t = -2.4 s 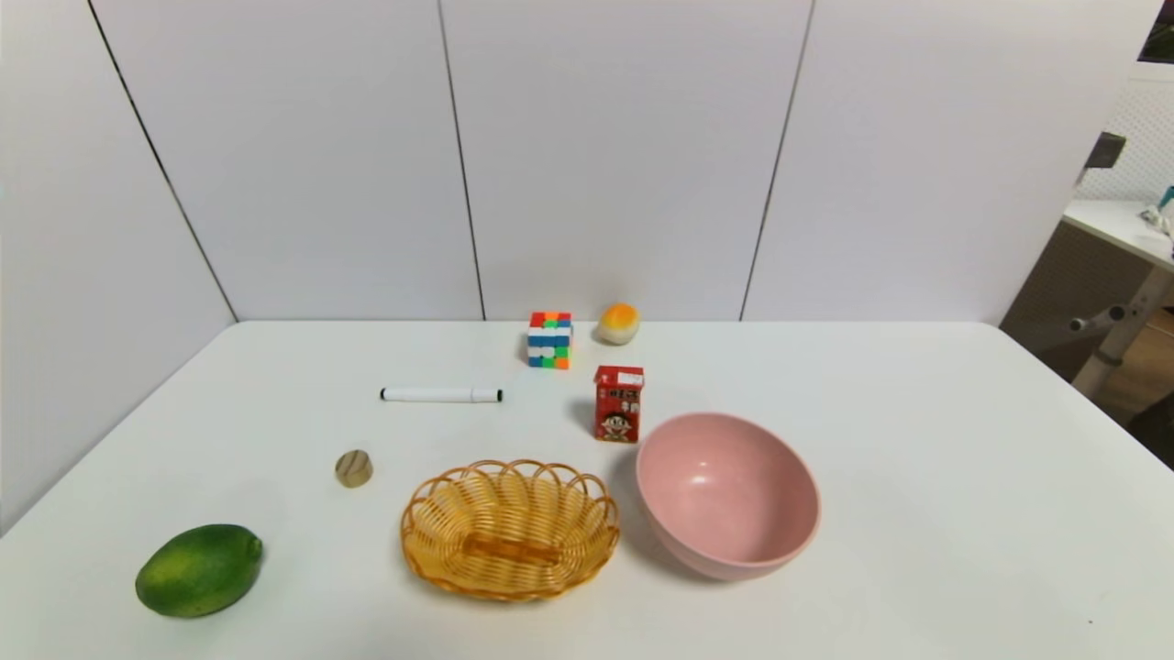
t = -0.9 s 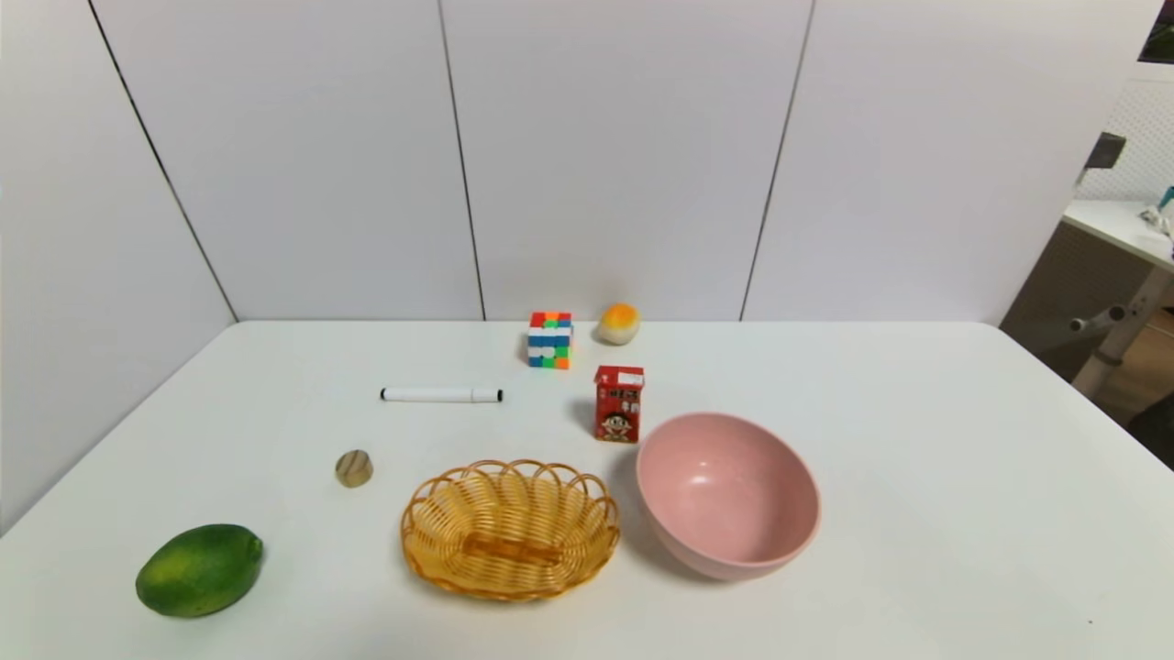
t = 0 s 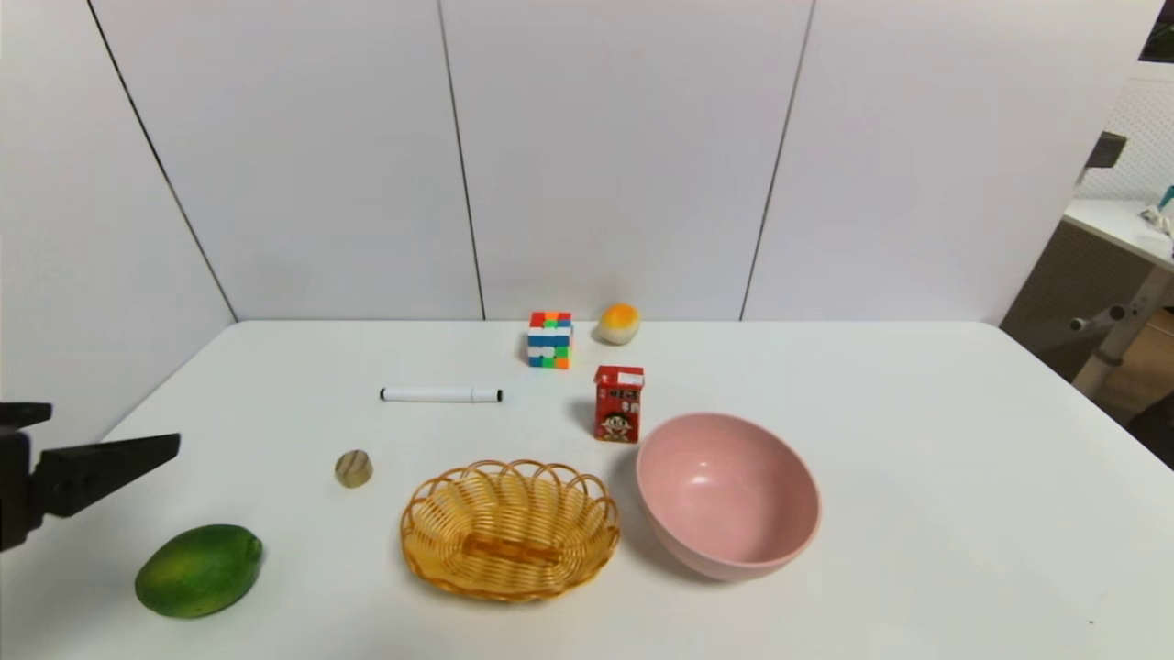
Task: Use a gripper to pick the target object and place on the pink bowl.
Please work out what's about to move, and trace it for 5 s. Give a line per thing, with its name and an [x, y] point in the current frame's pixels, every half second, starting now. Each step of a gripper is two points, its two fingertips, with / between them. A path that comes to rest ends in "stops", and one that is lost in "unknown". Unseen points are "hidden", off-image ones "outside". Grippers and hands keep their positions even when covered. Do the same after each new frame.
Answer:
small brown striped chocolate: [352, 467] [352, 467] [352, 467] [352, 467] [352, 467] [352, 467] [352, 467] [352, 467] [352, 469] [352, 452] [395, 390]
robot's left gripper: [53, 391]/[174, 417] [201, 356]/[288, 384] [269, 391]/[341, 418] [307, 414]/[370, 442] [323, 428]/[384, 455] [321, 440]/[381, 467] [326, 443]/[386, 470] [331, 444]/[390, 471] [348, 451]/[378, 465] [353, 450]/[370, 458] [389, 368]/[406, 378]

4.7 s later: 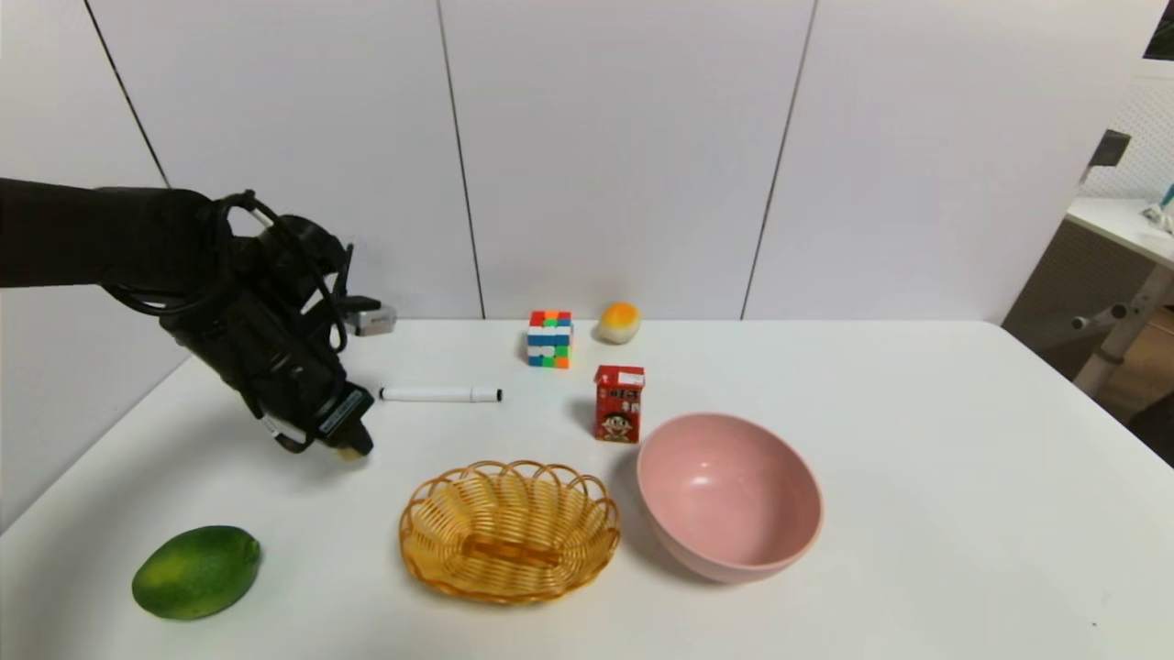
small brown striped chocolate: [352, 442] [462, 365] [598, 375] [667, 416] [693, 456] [719, 496] [719, 512] stops
robot's left gripper: [354, 426]/[371, 434] [450, 332]/[467, 344] [615, 347]/[632, 364] [714, 426]/[732, 447] [728, 450]/[746, 473] [719, 453]/[751, 495] [709, 440]/[761, 507] [657, 390]/[720, 469] [388, 376]/[442, 454] [143, 503]/[230, 557] outside/[108, 634]

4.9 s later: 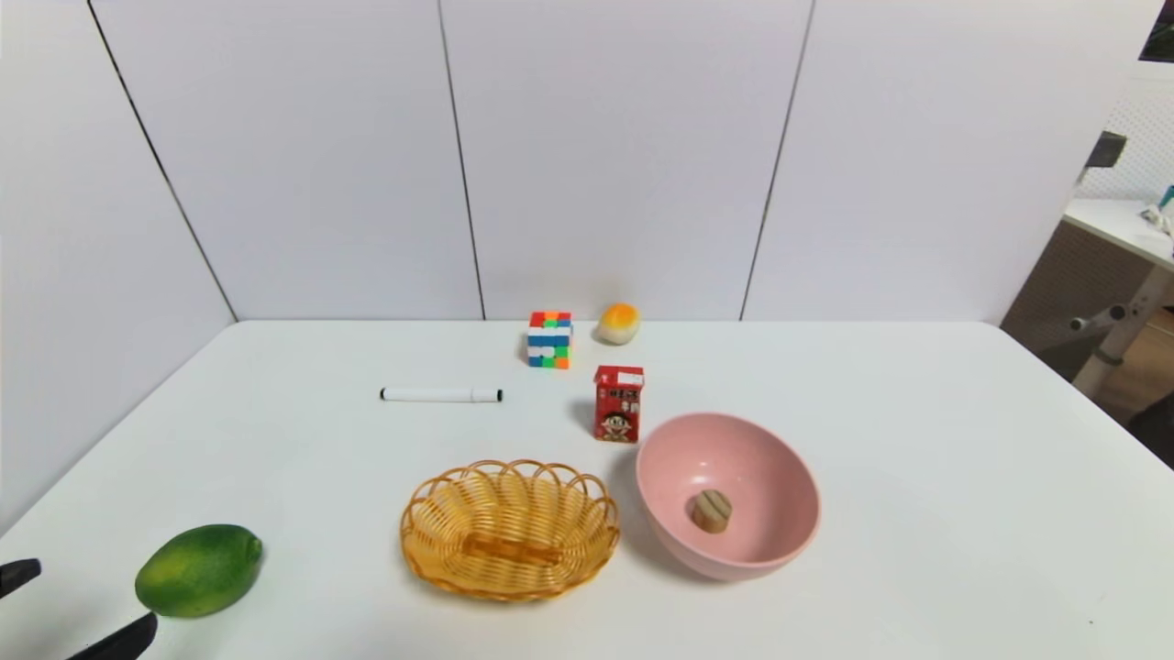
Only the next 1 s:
robot's left gripper: [11, 565]/[122, 616] outside outside

